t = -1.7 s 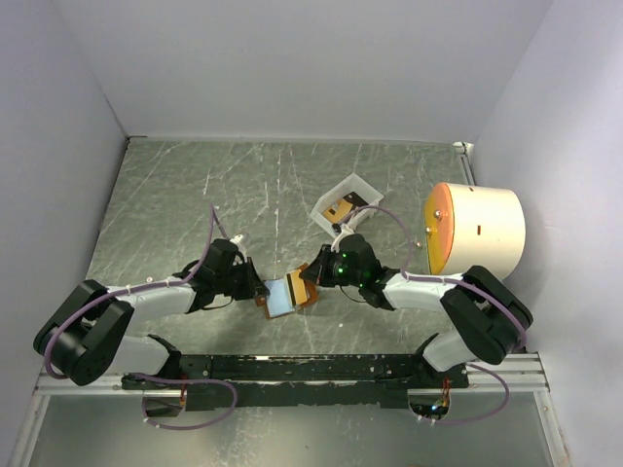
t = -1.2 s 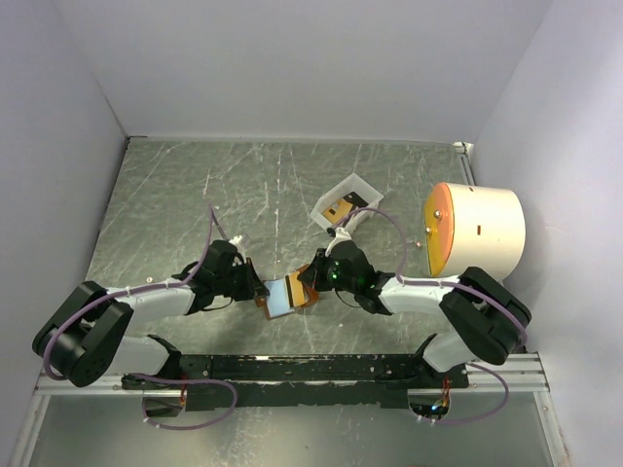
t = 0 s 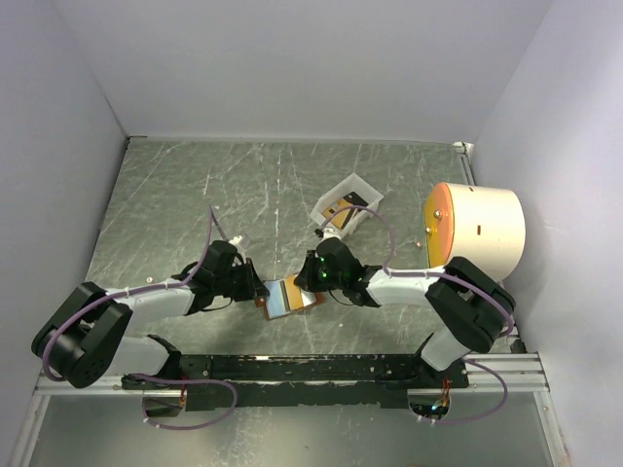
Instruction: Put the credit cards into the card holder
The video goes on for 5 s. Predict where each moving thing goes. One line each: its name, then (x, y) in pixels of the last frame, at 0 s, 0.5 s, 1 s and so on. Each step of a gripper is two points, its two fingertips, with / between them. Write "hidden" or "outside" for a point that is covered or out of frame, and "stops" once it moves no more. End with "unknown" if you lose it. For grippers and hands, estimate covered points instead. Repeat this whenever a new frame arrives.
robot's right gripper: (295, 281)/(298, 281) (294, 285)/(304, 284) (285, 290)/(295, 289) (281, 292)/(291, 291) (286, 290)/(297, 289) (283, 293)/(294, 292) (281, 295)/(290, 294) (282, 292)/(295, 290) (277, 298)/(294, 292) (277, 297)/(293, 290) (284, 294)/(297, 289)

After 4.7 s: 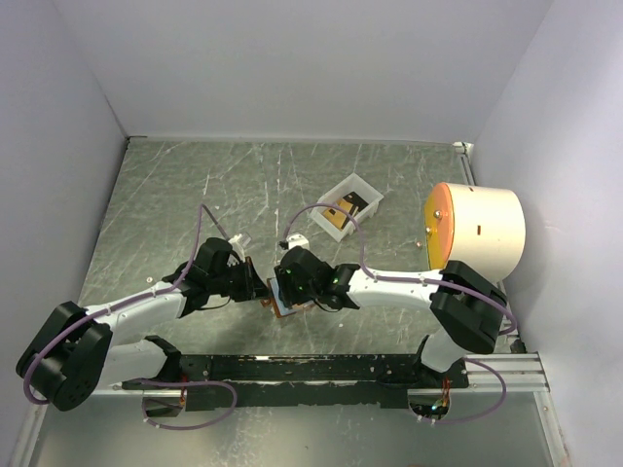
robot's right gripper: (281, 296)/(294, 290) (288, 290)/(301, 285) (297, 284)/(310, 279) (309, 278)/(323, 274) (310, 259)/(324, 256) (327, 203)/(343, 199) (337, 200)/(352, 201) (338, 205)/(354, 210) (339, 204)/(355, 209) (339, 206)/(352, 209) (338, 211)/(350, 212)

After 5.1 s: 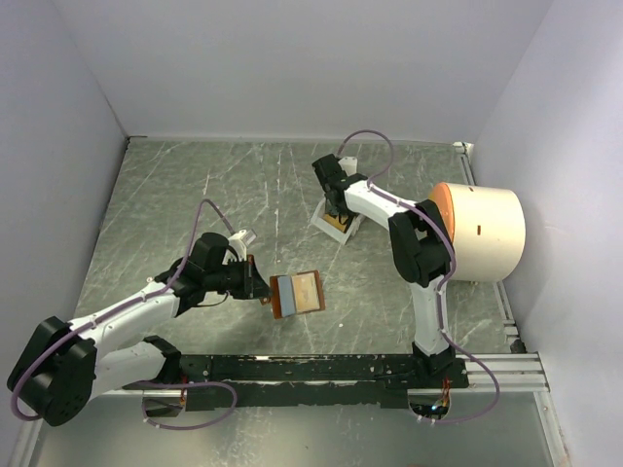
robot's right gripper: (338, 211)/(349, 212) (336, 206)/(354, 208) (338, 206)/(358, 209) (339, 209)/(348, 211) (336, 206)/(349, 204) (341, 195)/(357, 189) (334, 212)/(350, 205) (334, 210)/(348, 203) (334, 212)/(345, 207) (344, 212)/(345, 211) (347, 204)/(348, 204)

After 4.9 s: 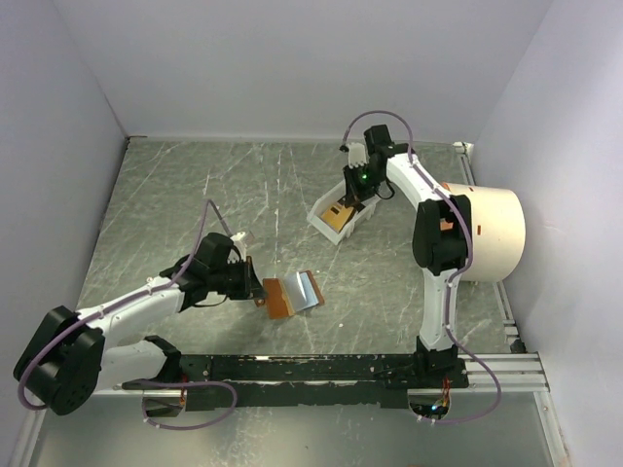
gold credit card with black stripe: (339, 213) (338, 214) (321, 234) (293, 284) (281, 295) (287, 291) (287, 288) (280, 288) (286, 292) (289, 296) (289, 297)
robot's left gripper: (266, 294)/(266, 294) (259, 296)/(259, 296) (256, 296)/(256, 296) (256, 295)/(256, 295) (254, 290)/(267, 288) (259, 292)/(264, 291) (259, 283)/(264, 281) (272, 269)/(278, 268) (272, 281)/(279, 281) (276, 286)/(283, 285) (283, 284)/(288, 284)
robot's right gripper: (346, 206)/(347, 206) (348, 189)/(349, 189) (318, 218)/(319, 218) (292, 273)/(294, 273) (281, 285)/(282, 285) (287, 276)/(288, 276) (294, 280)/(295, 280) (286, 275)/(287, 276) (292, 274)/(292, 273) (289, 281)/(289, 280) (290, 281)/(290, 281)

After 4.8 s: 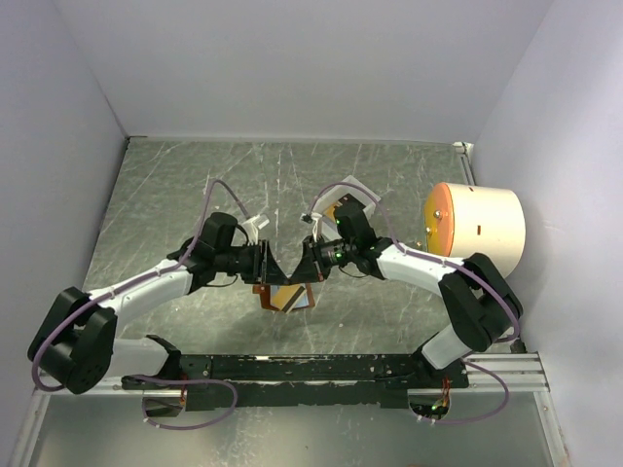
gold credit card with black stripe: (288, 297) (290, 298) (283, 297) (273, 294) (271, 294) (271, 296) (271, 294) stops
robot's left gripper: (282, 282)/(288, 282) (286, 287)/(286, 287) (282, 288)/(282, 288) (267, 284)/(267, 284) (267, 292)/(267, 292) (266, 291)/(266, 291) (266, 289)/(266, 289) stops
robot's right gripper: (290, 281)/(290, 281) (292, 281)/(293, 281) (296, 276)/(302, 273) (298, 273)/(303, 272) (297, 289)/(301, 288) stops

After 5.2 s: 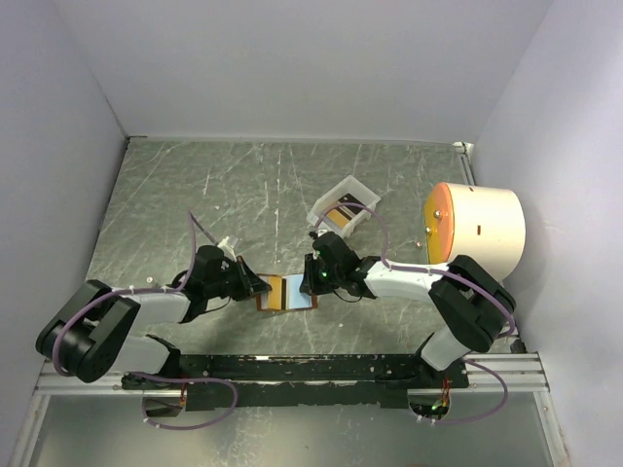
gold credit card with black stripe: (275, 293) (277, 292) (276, 293) (276, 292) (279, 292) (281, 294) (286, 297) (291, 300) stops
robot's left gripper: (270, 288)/(270, 288) (272, 287)/(272, 287) (269, 286)/(269, 286) (269, 287)/(269, 287) (272, 287)/(272, 287) (275, 290)/(275, 290) (281, 292)/(281, 292) (286, 295)/(287, 295) (278, 291)/(284, 288) (278, 300)/(278, 300) (284, 301)/(284, 301)
robot's right gripper: (301, 289)/(305, 289) (301, 289)/(305, 289) (302, 289)/(306, 289) (303, 290)/(306, 290) (303, 290)/(306, 290) (307, 285)/(316, 285) (311, 294)/(318, 295) (311, 295)/(316, 295) (316, 297)/(320, 298) (315, 301)/(319, 301) (313, 304)/(318, 304)

